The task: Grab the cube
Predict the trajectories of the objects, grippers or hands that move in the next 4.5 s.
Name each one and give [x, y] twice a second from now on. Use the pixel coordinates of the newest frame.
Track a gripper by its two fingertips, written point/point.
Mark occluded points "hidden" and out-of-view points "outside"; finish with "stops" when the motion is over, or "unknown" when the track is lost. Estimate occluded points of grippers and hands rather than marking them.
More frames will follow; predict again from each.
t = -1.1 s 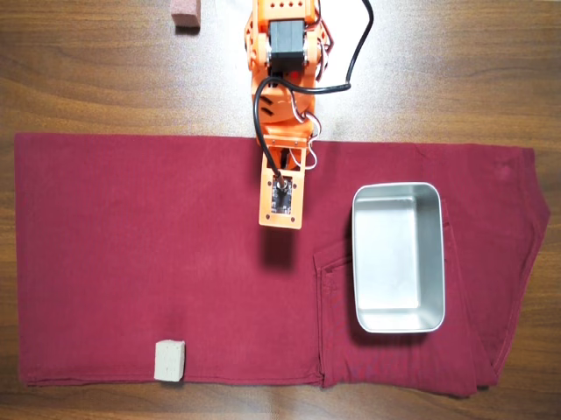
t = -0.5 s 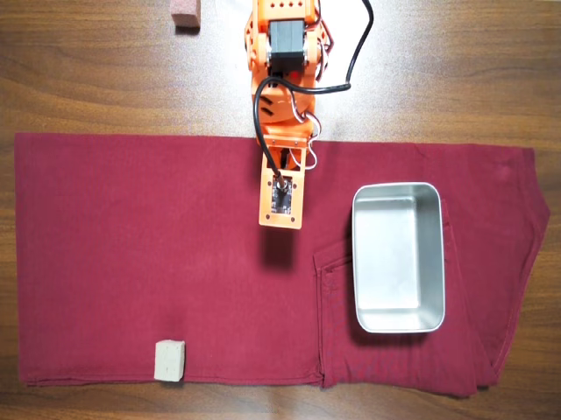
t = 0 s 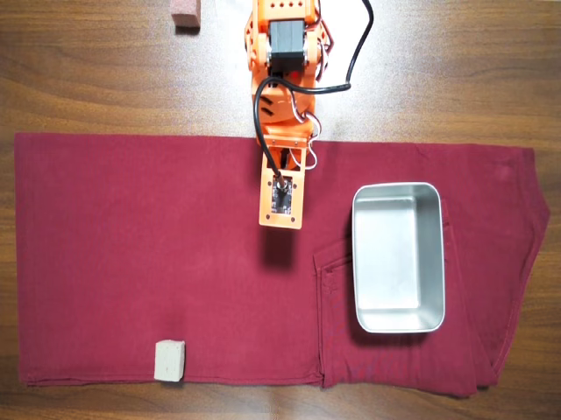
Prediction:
gray cube: [170, 360] [170, 360] hidden hidden hidden hidden [375, 218] stops
orange robot gripper: [278, 175]/[286, 176] [202, 268]/[233, 276] [153, 346]/[190, 358] [191, 353]/[226, 358] [253, 346]/[295, 343] [315, 340]/[364, 328] [287, 269]/[302, 268] [272, 202]/[281, 202] [271, 176]/[279, 177] [271, 176]/[279, 177]

